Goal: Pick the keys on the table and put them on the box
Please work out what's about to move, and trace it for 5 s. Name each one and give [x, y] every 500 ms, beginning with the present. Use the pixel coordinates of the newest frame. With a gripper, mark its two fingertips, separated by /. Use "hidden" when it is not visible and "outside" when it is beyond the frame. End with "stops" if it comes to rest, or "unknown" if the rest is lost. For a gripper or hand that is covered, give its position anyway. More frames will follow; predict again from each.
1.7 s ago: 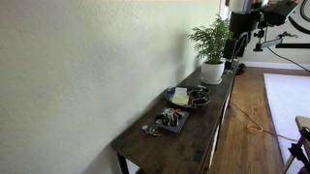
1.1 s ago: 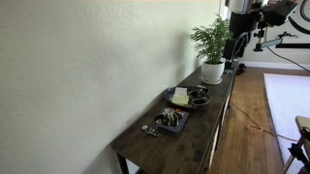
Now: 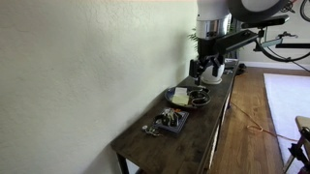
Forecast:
gripper: [214, 76]/[198, 84] [202, 83]/[184, 89] [201, 83]/[184, 89] [196, 90]/[177, 96] [184, 102]/[163, 104] [171, 114]/[150, 113] [170, 115]/[149, 115] [170, 121]/[149, 119] [166, 127]/[147, 124] [164, 132]/[146, 128] [159, 135]/[150, 133]

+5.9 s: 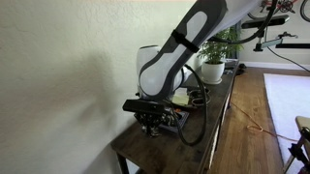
small set of silver keys: [153, 132] [152, 132] [152, 132] [152, 132] [152, 132] [152, 133] [153, 133] [151, 133] [149, 132] [145, 127] [142, 118]
gripper: [150, 133]/[149, 133] [145, 124]/[143, 123] [152, 127]/[141, 124] [160, 129]/[141, 125] [163, 133]/[145, 130] [158, 134]/[147, 132] [152, 133]/[151, 133] [152, 133]/[151, 133] [148, 130]/[147, 130] [144, 122]/[143, 121] [142, 112]/[141, 112]

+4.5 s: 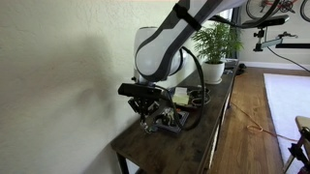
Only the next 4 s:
small set of silver keys: [145, 126] [142, 117] [147, 108] [157, 105] [168, 108] [172, 111] [170, 113] [167, 114] [167, 115]
gripper: [143, 121]/[143, 121] [142, 112]/[141, 111] [147, 103]/[146, 102] [158, 99]/[157, 99] [169, 103]/[168, 103] [173, 106]/[172, 106] [172, 108]/[171, 108] [170, 109]/[166, 108] [172, 110]/[159, 106]

